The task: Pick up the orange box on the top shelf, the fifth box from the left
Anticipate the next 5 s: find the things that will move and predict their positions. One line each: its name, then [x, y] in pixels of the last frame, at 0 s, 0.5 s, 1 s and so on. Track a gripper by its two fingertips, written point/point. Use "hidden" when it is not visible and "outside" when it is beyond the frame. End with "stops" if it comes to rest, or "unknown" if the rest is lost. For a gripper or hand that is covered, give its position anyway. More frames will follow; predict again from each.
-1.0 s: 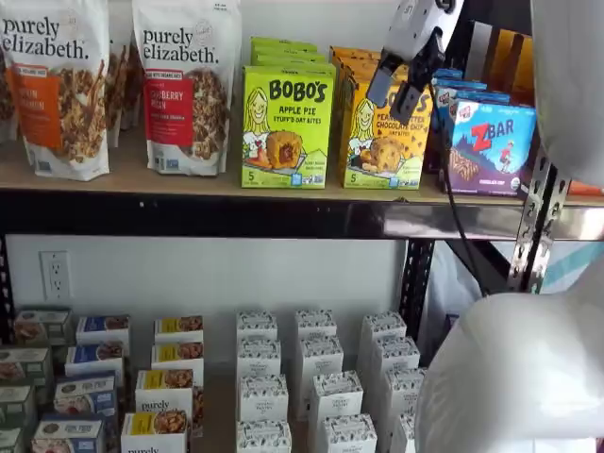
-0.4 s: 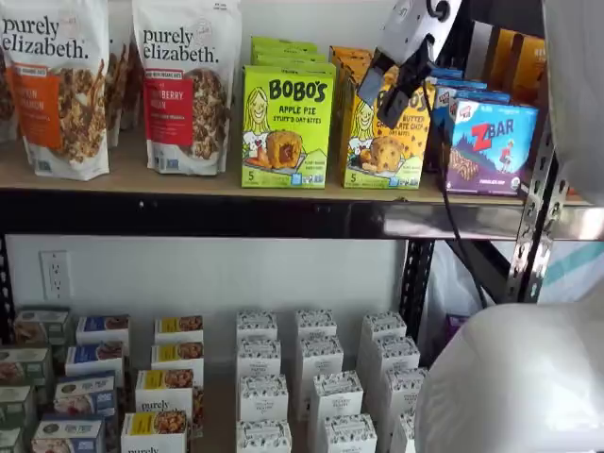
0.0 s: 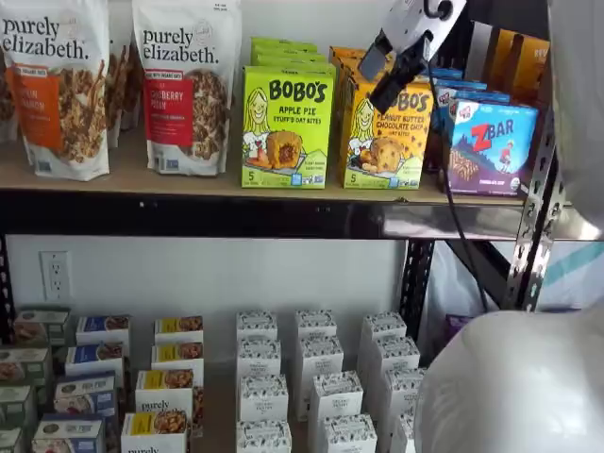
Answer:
robot gripper: [364, 76]/[377, 109] [373, 45]/[375, 89] [384, 46]/[386, 92] [389, 54]/[393, 97] [392, 60]/[400, 100] [394, 66]/[406, 101] [397, 71]/[412, 103] [399, 76]/[414, 108] [404, 83]/[418, 119] stops

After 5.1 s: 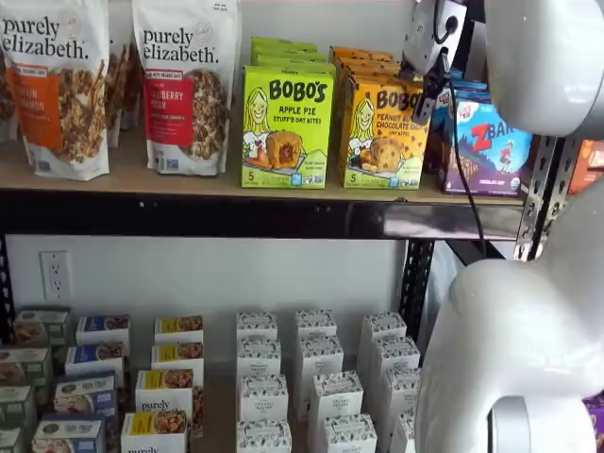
orange Bobo's box: [386, 133] [386, 133] [386, 133] [386, 133] [386, 133] [386, 133] [386, 133] [387, 132] [392, 132] [396, 139] [400, 145]
robot gripper: [403, 85]/[419, 122] [404, 88]/[417, 121] [405, 91]/[415, 121] [404, 91]/[414, 121] [404, 92]/[413, 121] [403, 94]/[412, 120] [404, 100]/[410, 118] [405, 102]/[411, 117] [411, 99]/[416, 114] [414, 101]/[420, 117] [418, 106]/[425, 123]

